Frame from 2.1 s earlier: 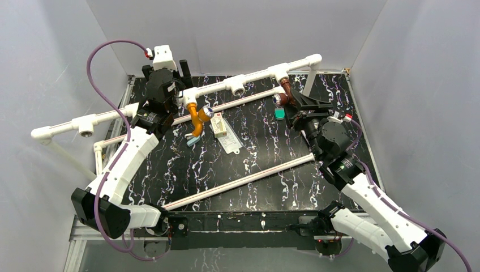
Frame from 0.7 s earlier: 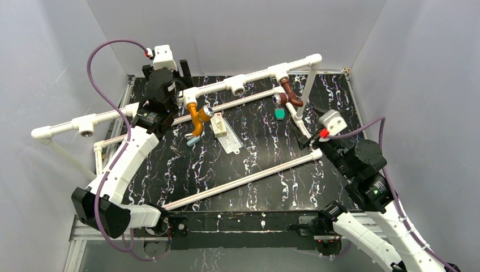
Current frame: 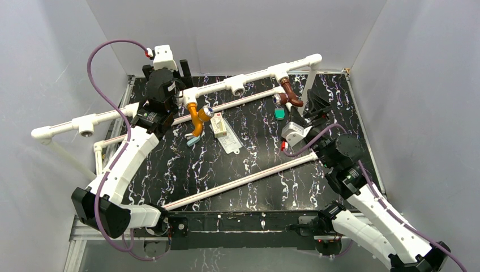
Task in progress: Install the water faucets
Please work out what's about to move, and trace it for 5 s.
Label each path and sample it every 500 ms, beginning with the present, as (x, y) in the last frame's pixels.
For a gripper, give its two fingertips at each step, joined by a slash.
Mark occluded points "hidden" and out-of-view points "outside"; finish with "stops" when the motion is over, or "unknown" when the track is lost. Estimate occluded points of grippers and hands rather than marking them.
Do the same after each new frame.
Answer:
robot's right gripper: (291, 106)/(307, 90) (287, 96)/(298, 85) (288, 94)/(293, 90) (288, 95)/(295, 92) (287, 94)/(291, 95) (288, 92)/(288, 96) (288, 91)/(286, 96) (288, 92)/(283, 103) (291, 101)/(289, 114) (300, 110)/(311, 115) (301, 120)/(326, 106)

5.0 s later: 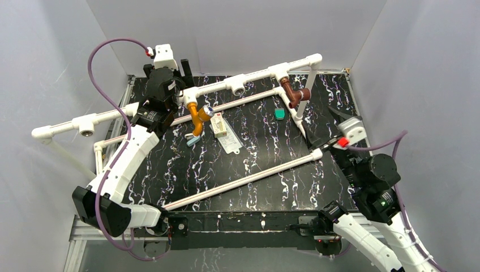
robot's right gripper: (301, 120)/(326, 106) (295, 118)/(312, 99) (291, 103)/(301, 88) (289, 96)/(295, 87) (290, 92)/(295, 86) (286, 93)/(294, 89) (286, 93)/(292, 94) (289, 91)/(289, 96) (291, 90)/(289, 96) (303, 88)/(297, 99) (305, 93)/(301, 105)

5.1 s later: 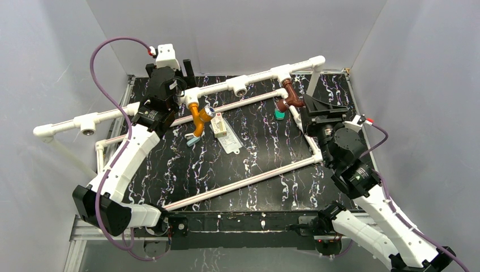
robot's right gripper: (305, 95)/(302, 107) (305, 100)/(316, 106) (297, 110)/(320, 98) (297, 115)/(312, 97) (295, 104)/(298, 90) (287, 101)/(285, 90) (289, 98)/(289, 93) (285, 98)/(291, 92) (287, 95)/(295, 93) (293, 94)/(295, 98) (295, 94)/(294, 99)

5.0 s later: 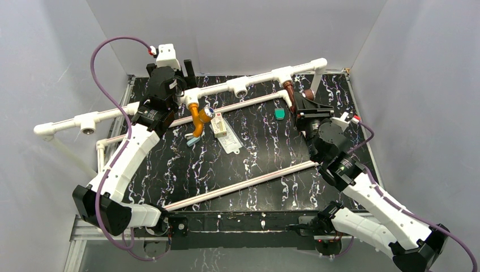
robot's right gripper: (295, 94)/(294, 99) (297, 93)/(293, 106) (294, 104)/(295, 116) (293, 113)/(313, 112) (291, 125)/(311, 108) (286, 110)/(301, 96) (288, 100)/(298, 91) (291, 95)/(298, 91) (288, 96)/(296, 94) (289, 95)/(292, 98) (290, 93)/(289, 98)

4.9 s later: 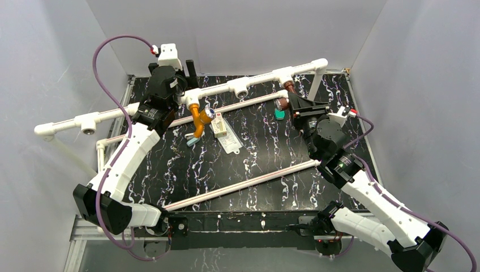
robot's right gripper: (290, 93)/(290, 98) (290, 93)/(288, 98) (293, 89)/(287, 100) (288, 96)/(284, 110) (299, 109)/(301, 118) (297, 115)/(317, 111) (293, 118)/(311, 100) (282, 106)/(291, 90) (283, 98)/(289, 89) (283, 99)/(293, 91) (287, 94)/(298, 92)

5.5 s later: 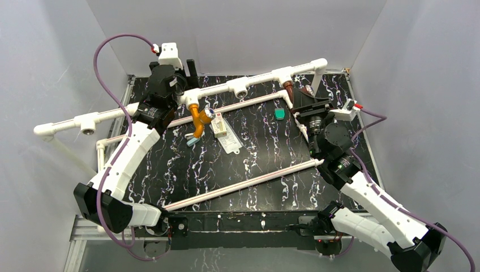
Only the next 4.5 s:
robot's right gripper: (293, 90)/(297, 95) (296, 91)/(293, 98) (298, 92)/(294, 100) (290, 101)/(289, 116) (293, 113)/(306, 120) (304, 120)/(330, 109) (300, 117)/(313, 100) (291, 108)/(295, 95) (291, 100)/(293, 91) (291, 96)/(294, 92)

